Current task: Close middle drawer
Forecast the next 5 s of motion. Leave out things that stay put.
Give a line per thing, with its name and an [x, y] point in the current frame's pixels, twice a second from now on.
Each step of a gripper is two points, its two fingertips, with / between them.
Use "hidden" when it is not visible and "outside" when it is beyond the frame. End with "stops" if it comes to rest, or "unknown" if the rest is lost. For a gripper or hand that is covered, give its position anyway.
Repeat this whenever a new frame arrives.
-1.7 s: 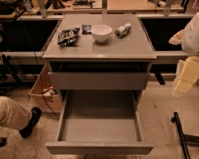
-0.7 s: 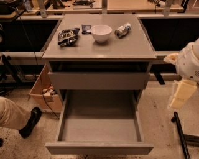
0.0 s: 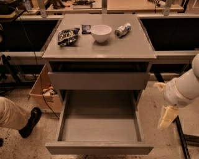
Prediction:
grey drawer: [99, 121] [99, 121] [99, 121] [99, 121] [99, 121] [99, 121] [99, 121] [99, 121] [99, 120] [99, 118] [100, 113]
robot gripper: [154, 85]/[161, 128] [148, 95]/[155, 136] [143, 106]/[149, 145] [138, 111]/[143, 149] [134, 116]/[136, 152] [129, 119]/[130, 153] [124, 121]/[123, 154] [118, 122]/[117, 153] [112, 124]/[111, 149] [107, 125]/[107, 144] [106, 123]/[105, 135]

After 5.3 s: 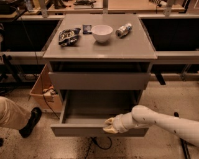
grey drawer: [100, 109] [99, 110] [99, 110] [99, 108] [99, 107] [99, 107] [99, 106] [100, 103] [100, 99] [100, 97] [100, 97]
robot gripper: [105, 122]/[104, 129] [104, 124]/[103, 131] [104, 124]/[102, 130] [101, 117]/[100, 129] [98, 103]/[97, 128] [96, 103]/[96, 126] [94, 103]/[95, 125] [94, 108]/[95, 119] [97, 106]/[97, 112] [101, 104]/[101, 106] [103, 109]/[103, 111]

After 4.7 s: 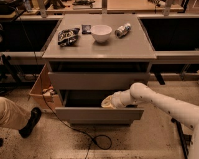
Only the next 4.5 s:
grey drawer: [100, 97] [100, 97] [100, 97] [100, 97] [100, 97] [100, 96] [100, 94] [100, 92] [100, 90] [100, 89]
robot gripper: [102, 104]/[102, 106] [104, 111]/[104, 113] [104, 113]/[104, 115] [103, 114]/[103, 116] [103, 114]/[103, 116] [103, 112]/[103, 113] [104, 108]/[104, 110] [105, 105]/[105, 107] [105, 102]/[104, 104] [104, 100]/[104, 102]

